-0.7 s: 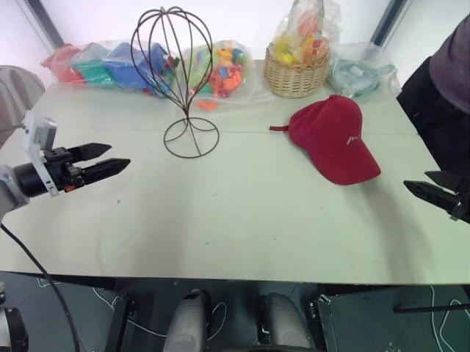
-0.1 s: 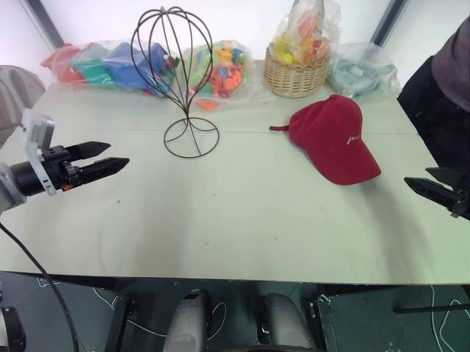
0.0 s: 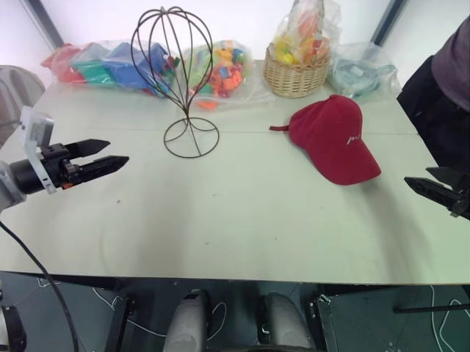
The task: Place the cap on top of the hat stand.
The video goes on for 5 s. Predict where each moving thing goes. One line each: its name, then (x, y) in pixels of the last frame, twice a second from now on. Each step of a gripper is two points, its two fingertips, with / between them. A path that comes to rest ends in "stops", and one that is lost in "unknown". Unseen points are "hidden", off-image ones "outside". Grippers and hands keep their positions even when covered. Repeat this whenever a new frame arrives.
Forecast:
red baseball cap: (333, 139) (333, 139) (333, 139) (332, 139) (322, 137) (308, 132) (301, 117) (309, 75) (328, 1) hidden (139, 9)
left gripper: (111, 142)/(129, 158) (132, 135)/(146, 157) (153, 133)/(162, 159) (173, 145)/(177, 171) (176, 148)/(179, 173) (172, 152)/(176, 177) (167, 150)/(172, 175) (154, 136)/(163, 161) (107, 100)/(120, 125) (64, 83)/(80, 107) (65, 83)/(82, 105)
right gripper: (425, 169)/(404, 178) (425, 165)/(399, 181) (415, 162)/(388, 184) (377, 159)/(363, 190) (361, 163)/(357, 185) (336, 157)/(335, 169) (318, 148)/(319, 152) (319, 100)/(318, 106) (288, 4)/(285, 10) (189, 5)/(189, 9) (147, 23)/(148, 32)

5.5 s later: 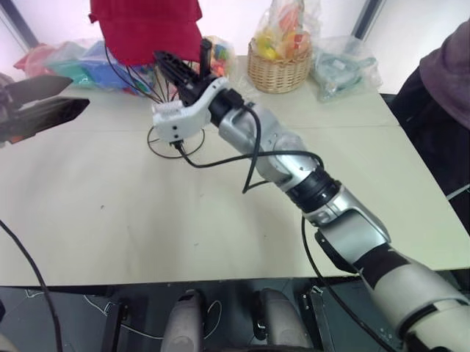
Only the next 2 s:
red baseball cap: (148, 22) (158, 52) (164, 60) (164, 66) (164, 70)
left gripper: (73, 80)/(90, 101) (88, 79)/(104, 99) (92, 78)/(108, 97) (96, 78)/(112, 97) (99, 78)/(115, 98)
right gripper: (154, 52)/(156, 59) (169, 97)/(171, 102) (177, 109)/(179, 114) (190, 111)/(193, 132) (201, 111)/(204, 145)

